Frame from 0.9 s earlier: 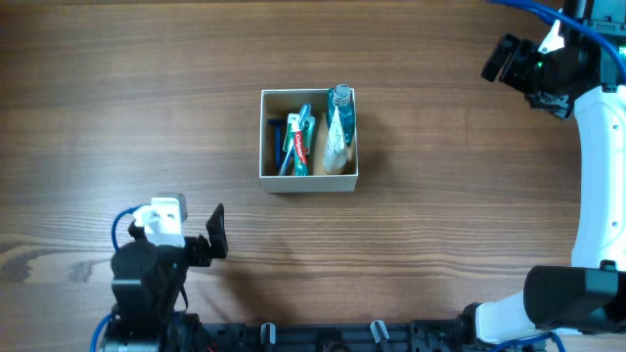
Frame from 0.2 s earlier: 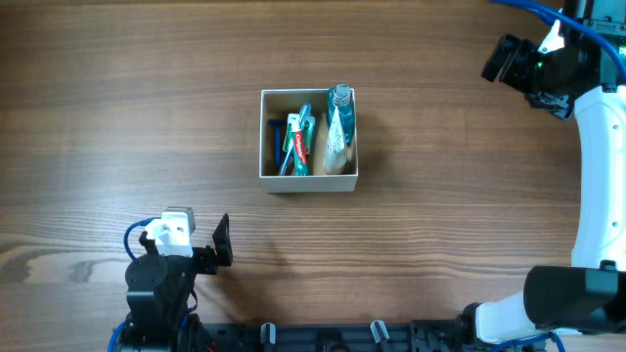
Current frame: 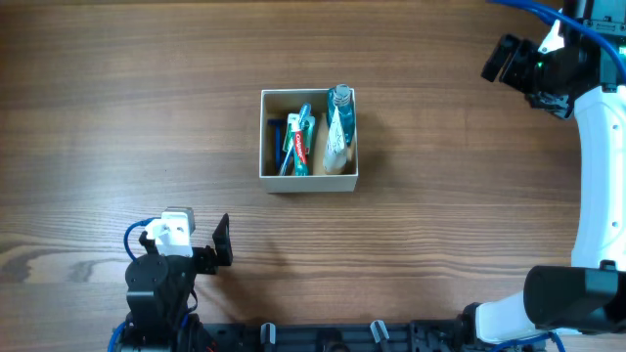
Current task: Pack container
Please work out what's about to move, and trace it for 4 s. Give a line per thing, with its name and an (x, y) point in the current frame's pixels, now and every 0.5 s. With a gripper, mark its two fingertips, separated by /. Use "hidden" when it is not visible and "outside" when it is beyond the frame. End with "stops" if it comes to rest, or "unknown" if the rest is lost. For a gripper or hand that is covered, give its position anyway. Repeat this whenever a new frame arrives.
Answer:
robot's right gripper: (487, 68)/(537, 94) (488, 68)/(537, 94) (509, 57)/(574, 79) (471, 161)/(530, 168) (454, 190)/(506, 195) (450, 190)/(501, 194) stops

